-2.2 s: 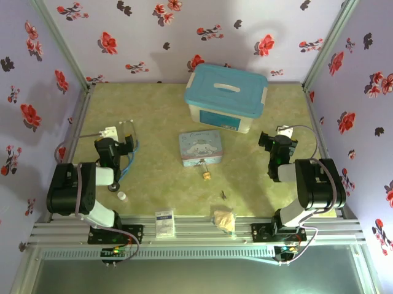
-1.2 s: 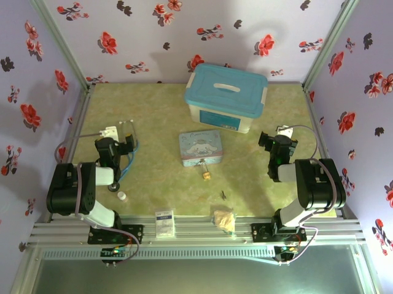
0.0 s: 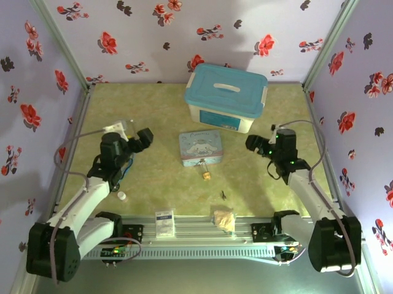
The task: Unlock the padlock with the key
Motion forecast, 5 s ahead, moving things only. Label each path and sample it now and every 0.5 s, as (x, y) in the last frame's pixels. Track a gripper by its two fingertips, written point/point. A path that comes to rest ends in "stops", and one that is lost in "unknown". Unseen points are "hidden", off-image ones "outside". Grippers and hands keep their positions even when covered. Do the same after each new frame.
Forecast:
robot's left gripper: (131, 136)/(148, 130) (171, 155)/(188, 152) (181, 155)/(198, 154) (180, 156)/(198, 154) (180, 157)/(198, 155) (180, 157)/(197, 156) (184, 160)/(200, 157) (192, 167)/(197, 153) (203, 169)/(201, 152) (203, 166)/(201, 153) (201, 165)/(200, 158)
robot's right gripper: (250, 139)/(267, 145) (231, 177)/(243, 178) (222, 193)/(229, 192) (222, 195)/(227, 194) (223, 196)/(227, 195) (224, 194)/(224, 194) (227, 187)/(227, 187) (215, 164)/(215, 164) (198, 158)/(198, 158) (195, 166)/(195, 166) (199, 166)/(199, 166)

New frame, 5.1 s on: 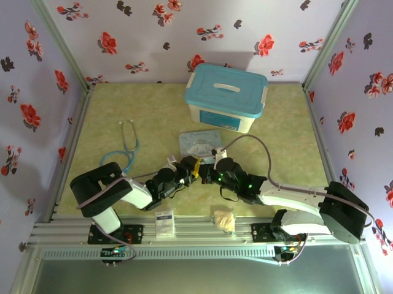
small metal key on ring: hidden hidden hidden hidden hidden hidden (209, 155) (206, 152) (203, 149) stops
robot's left gripper: (201, 165)/(200, 159) (199, 164)/(199, 163) (203, 168)/(202, 154) (203, 166)/(202, 156) (202, 163)/(202, 159) (202, 161)/(202, 161) (198, 150)/(198, 150) (205, 144)/(205, 144) (205, 141)/(205, 141) stops
robot's right gripper: (200, 167)/(200, 167) (202, 167)/(202, 167) (202, 164)/(202, 164) (199, 164)/(199, 164) (201, 165)/(201, 165) (203, 165)/(203, 165) (210, 160)/(222, 161) (208, 158)/(211, 153) (204, 155)/(205, 151) (200, 152)/(200, 150) (200, 151)/(200, 151)

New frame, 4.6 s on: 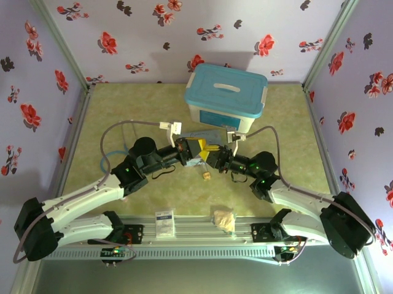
small metal key on ring: (201, 148) (204, 149) (203, 156) (204, 157) (204, 156) (204, 156) (204, 154) (204, 153) (211, 156) (221, 161) (227, 164)
robot's left gripper: (206, 141)/(206, 141) (203, 141)/(208, 143) (195, 144)/(203, 146) (203, 150)/(207, 152) (205, 149)/(208, 151) (206, 150)/(206, 150) (207, 148)/(207, 148) (207, 147)/(207, 147) (197, 144)/(206, 146) (196, 160)/(208, 160) (200, 169)/(211, 169)
robot's right gripper: (200, 152)/(200, 150) (200, 152)/(200, 152) (205, 159)/(205, 159) (207, 161)/(207, 161) (206, 160)/(206, 160) (205, 159)/(205, 159) (203, 159)/(205, 156) (205, 157)/(205, 156) (207, 158)/(208, 158) (225, 164)/(225, 164) (228, 167)/(228, 167)

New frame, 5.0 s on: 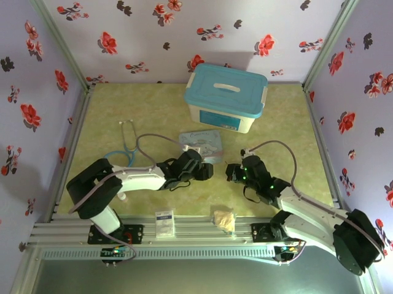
small metal key on ring: (227, 164) (229, 166) (221, 173) (214, 176) (209, 175) stops
robot's left gripper: (200, 169)/(211, 169) (203, 170)/(211, 169) (207, 168)/(209, 168) (206, 168)/(207, 168) (201, 167)/(202, 166) (202, 164)/(203, 164) (201, 163)/(202, 163) (202, 163)/(203, 163) stops
robot's right gripper: (228, 167)/(228, 167) (230, 169)/(230, 169) (222, 177)/(223, 177) (218, 177)/(219, 177) (211, 179)/(211, 179) (209, 177)/(209, 177) (210, 179)/(210, 179) (209, 178)/(209, 178) (209, 178)/(209, 179) (208, 176)/(208, 177) (209, 175)/(209, 175)

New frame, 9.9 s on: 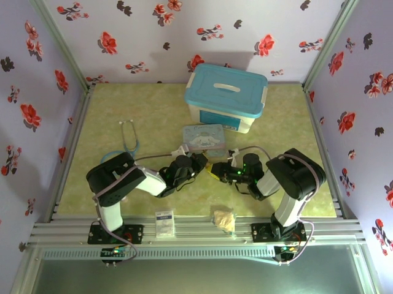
small metal key on ring: (209, 167) (210, 169) (211, 170) (211, 169) (212, 171) (212, 173) (212, 175) hidden hidden hidden (215, 176)
robot's right gripper: (208, 168)/(209, 170) (209, 171)/(210, 172) (210, 172)/(210, 172) (209, 168)/(212, 171) (213, 174)/(215, 175) (217, 173)/(225, 172) (211, 178)/(218, 175) (208, 178)/(214, 175) (209, 175)/(211, 174) (208, 175)/(209, 175) (215, 174)/(222, 173)

